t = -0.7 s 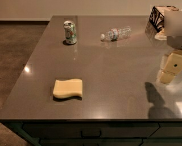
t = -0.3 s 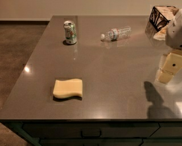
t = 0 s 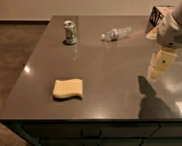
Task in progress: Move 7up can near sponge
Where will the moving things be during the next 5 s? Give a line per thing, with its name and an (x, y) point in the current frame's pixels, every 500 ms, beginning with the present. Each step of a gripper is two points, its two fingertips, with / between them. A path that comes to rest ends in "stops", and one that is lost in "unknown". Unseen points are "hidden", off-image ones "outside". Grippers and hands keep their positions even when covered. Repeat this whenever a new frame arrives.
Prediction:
robot gripper with beige fingers: (150, 80)/(147, 37) (137, 71)/(135, 35) (126, 63)/(126, 32) (117, 57)/(118, 29) (105, 53)/(108, 28) (90, 51)/(99, 28) (79, 49)/(89, 27) (70, 45)/(80, 25) (65, 42)/(75, 23) (61, 39)/(71, 22) (62, 35)/(69, 24)

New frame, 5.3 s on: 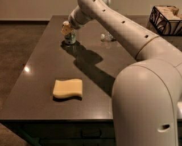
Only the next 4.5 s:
green 7up can: (69, 33) (73, 34) (79, 36) (88, 40) (94, 46) (92, 55) (89, 61) (87, 64) stops
robot gripper with beige fingers: (63, 33)/(68, 25) (67, 34)/(72, 26) (74, 37)/(79, 28) (84, 42)/(88, 31) (90, 47)/(94, 36) (89, 57)/(91, 44) (87, 64)/(89, 50) (85, 69)/(87, 54) (84, 70)/(86, 54) (90, 79)/(88, 44)

